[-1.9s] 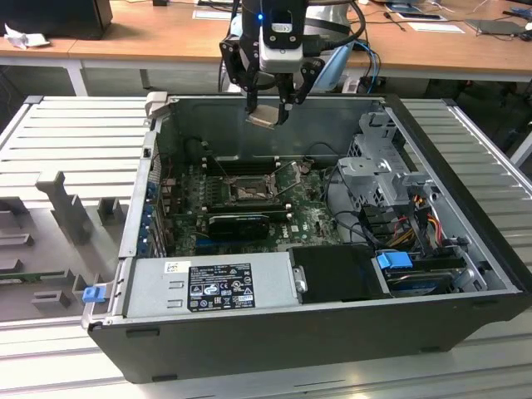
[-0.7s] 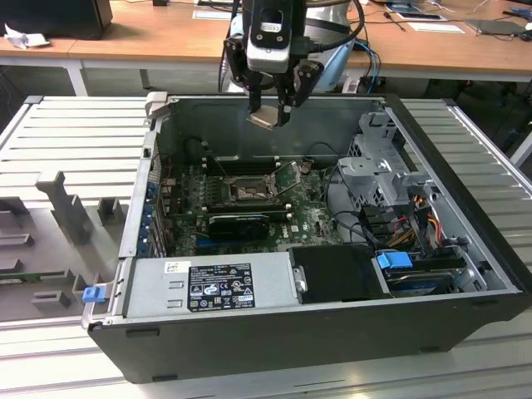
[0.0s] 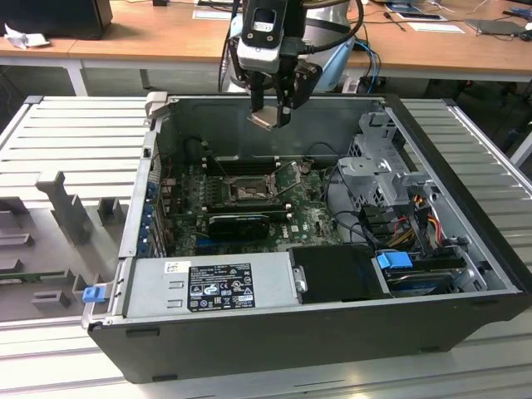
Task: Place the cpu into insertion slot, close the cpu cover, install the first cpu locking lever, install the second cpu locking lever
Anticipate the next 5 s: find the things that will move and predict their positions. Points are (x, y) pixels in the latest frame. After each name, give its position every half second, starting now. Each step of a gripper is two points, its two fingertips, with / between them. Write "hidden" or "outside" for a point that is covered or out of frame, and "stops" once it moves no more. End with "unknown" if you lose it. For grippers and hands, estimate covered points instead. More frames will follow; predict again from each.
silver square CPU: (266, 118) (267, 118) (268, 119) (267, 121) (267, 123) (267, 126) (267, 129) (268, 132) (268, 135) stops
gripper: (281, 126)/(259, 113) (281, 127)/(260, 113) (281, 128)/(262, 114) (280, 129)/(263, 114) (277, 135)/(262, 118) (276, 138)/(264, 121) (275, 141)/(264, 124) (274, 143)/(265, 126) (274, 145)/(266, 127) stops

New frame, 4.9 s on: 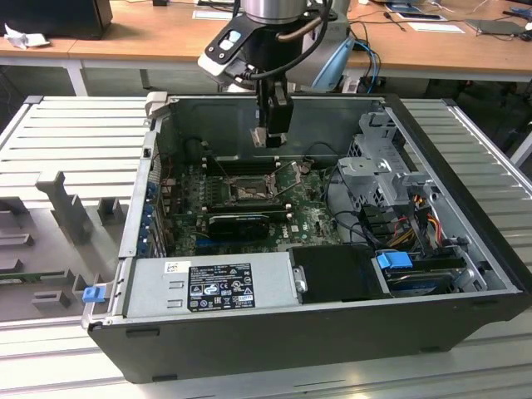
silver square CPU: (269, 137) (268, 139) (267, 141) (267, 144) (266, 147) (265, 149) (265, 151) (265, 153) (265, 154) (264, 156) (264, 161)
gripper: (272, 148)/(266, 131) (272, 150)/(267, 132) (271, 152)/(266, 134) (270, 155)/(265, 138) (269, 159)/(265, 141) (268, 161)/(265, 143) (268, 164)/(264, 146) (267, 165)/(264, 147) (267, 166)/(264, 148) (267, 168)/(263, 150) (266, 171)/(263, 153)

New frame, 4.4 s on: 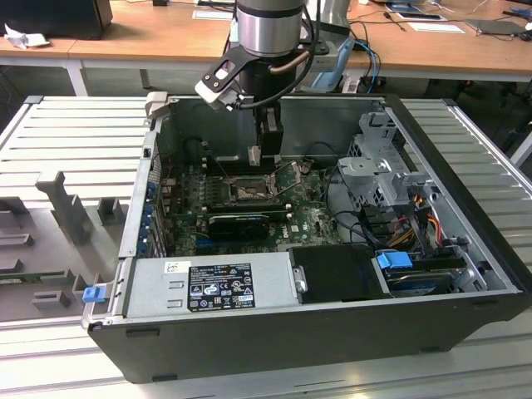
silver square CPU: (264, 155) (264, 160) (263, 164) (263, 169) (263, 171) (260, 174) (259, 175) stops
gripper: (267, 167)/(263, 149) (266, 170)/(263, 152) (265, 175)/(262, 157) (265, 180)/(262, 163) (265, 183)/(261, 165) (263, 185)/(259, 167) (261, 187)/(257, 169) stops

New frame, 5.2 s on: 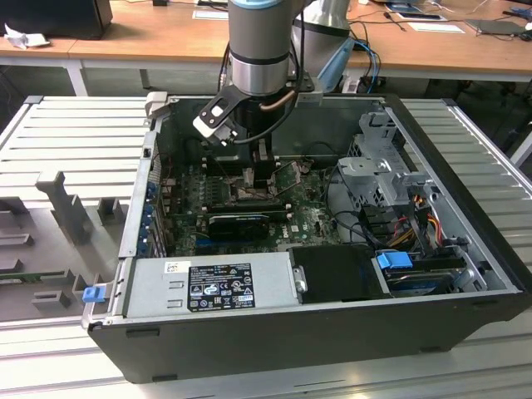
silver square CPU: (258, 178) (257, 179) (256, 181) (254, 182) (253, 184) (253, 185) stops
gripper: (260, 189)/(257, 171) (260, 189)/(257, 172) (259, 189)/(256, 172) (256, 192)/(253, 175) (253, 196)/(250, 178) (252, 197)/(250, 180) stops

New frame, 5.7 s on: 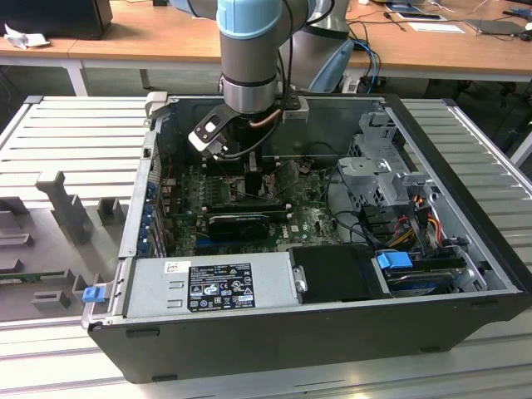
gripper: (252, 198)/(250, 178) (252, 194)/(250, 174) (252, 192)/(250, 174) (252, 187)/(251, 179) (251, 182)/(251, 181) (252, 180)/(251, 180) (252, 179)/(252, 179) (252, 178)/(252, 178) (255, 178)/(255, 177) (259, 177)/(259, 177) (260, 177)/(260, 177)

